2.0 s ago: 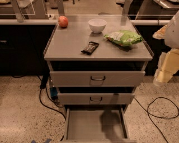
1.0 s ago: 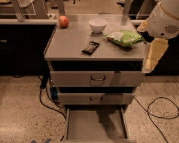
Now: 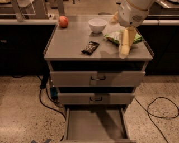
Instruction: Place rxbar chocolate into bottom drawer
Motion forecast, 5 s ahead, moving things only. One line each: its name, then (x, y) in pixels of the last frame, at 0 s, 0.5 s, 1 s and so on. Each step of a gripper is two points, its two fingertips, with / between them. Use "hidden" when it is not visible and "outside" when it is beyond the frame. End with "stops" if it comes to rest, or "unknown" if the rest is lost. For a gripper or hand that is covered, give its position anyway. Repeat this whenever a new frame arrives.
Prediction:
robot gripper with yellow fingers: (123, 57)/(110, 23) (110, 57)/(97, 24) (106, 56)/(92, 24) (102, 55)/(88, 24) (98, 52)/(82, 27) (95, 53)/(80, 28) (92, 53)/(79, 30) (92, 54)/(79, 31) (91, 54)/(80, 33) (88, 56)/(79, 35) (87, 55)/(79, 35)

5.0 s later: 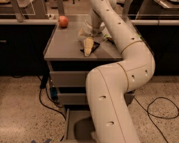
black rxbar chocolate bar: (90, 48) (90, 47) (89, 45) (89, 41) (88, 35) (87, 29) (88, 23) (95, 17) (99, 13) (111, 27) (113, 54)
robot gripper with yellow fingers: (87, 55)/(79, 35) (85, 55)/(79, 42) (83, 50)/(79, 44) (80, 43)/(78, 42) (80, 35)/(78, 33) (80, 27)/(78, 25) (82, 19)/(80, 17) (88, 11)/(86, 10) (93, 6)/(89, 3) (105, 20)/(102, 16) (108, 49)/(105, 45)

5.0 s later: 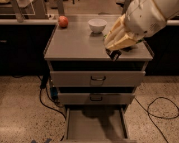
black rxbar chocolate bar: (113, 54) (104, 65) (102, 72) (102, 78) (102, 84) (102, 91) (103, 97) (104, 104) (105, 115) (103, 122) (103, 124)
robot gripper with yellow fingers: (108, 49)/(105, 45) (100, 61)/(97, 58) (97, 69)/(95, 66) (97, 75)/(95, 72) (97, 82)/(96, 78) (97, 90)/(96, 87) (99, 96)/(97, 92) (100, 103)/(98, 100) (100, 114)/(99, 111) (98, 121)/(97, 118) (98, 123)/(97, 121)

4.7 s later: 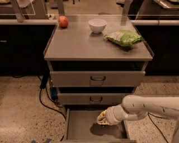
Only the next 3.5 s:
black rxbar chocolate bar: (103, 124) (103, 124) (100, 126) (98, 129) (97, 131) (97, 133) stops
robot gripper with yellow fingers: (98, 123)/(97, 120) (98, 124)/(97, 121) (96, 126)/(95, 123) (94, 129)/(93, 126) (93, 131)/(93, 128) (94, 133)/(93, 130) (94, 134)/(93, 131) (95, 134)/(93, 132)

